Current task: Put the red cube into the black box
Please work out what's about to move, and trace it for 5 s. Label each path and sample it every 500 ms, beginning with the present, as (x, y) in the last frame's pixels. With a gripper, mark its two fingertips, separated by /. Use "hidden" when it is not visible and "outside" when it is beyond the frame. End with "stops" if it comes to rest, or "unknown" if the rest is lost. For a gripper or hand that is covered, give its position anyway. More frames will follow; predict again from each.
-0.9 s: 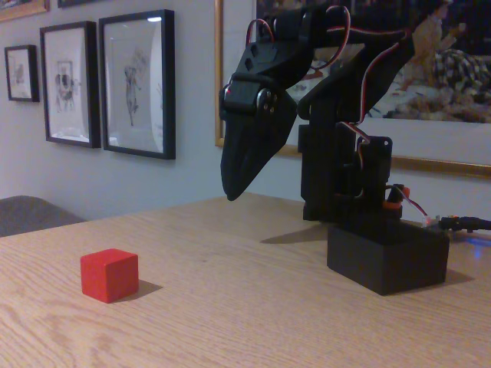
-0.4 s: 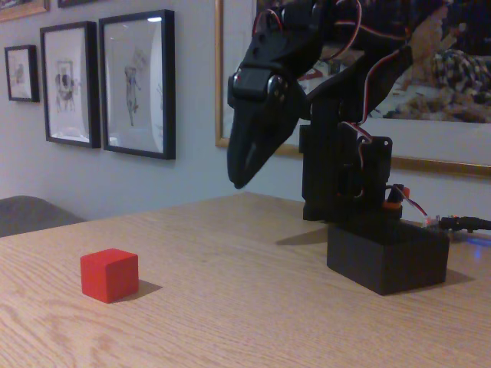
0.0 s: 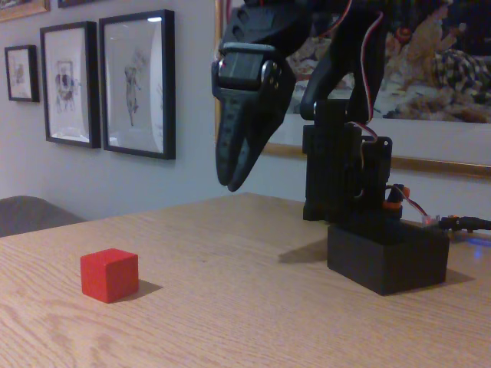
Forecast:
red cube: (110, 274) (110, 274) (110, 274) (110, 274) (110, 274) (110, 274) (111, 274) (111, 274) (118, 271) (141, 249) (231, 147)
black robot gripper: (223, 184)/(232, 190) (161, 219)/(189, 220) (138, 260)/(174, 251) (132, 286)/(170, 268) (121, 300)/(162, 277) (104, 290)/(148, 270) (91, 288)/(138, 267) (83, 283)/(128, 265) (98, 282)/(132, 265) (125, 266)/(150, 249) (225, 158)/(235, 152)

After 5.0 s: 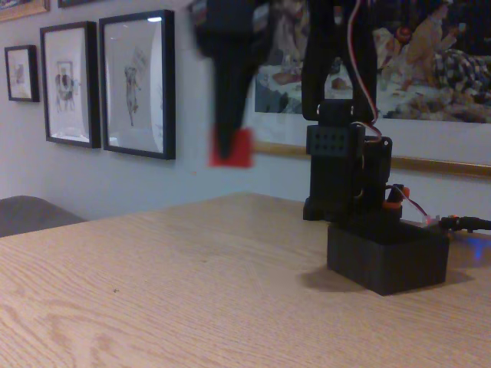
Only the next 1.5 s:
red cube: (231, 147) (372, 190) (389, 210) (377, 246)
black robot gripper: (225, 158)/(235, 152) (378, 206)/(364, 196) (395, 225)/(379, 214) (379, 219)/(363, 209)

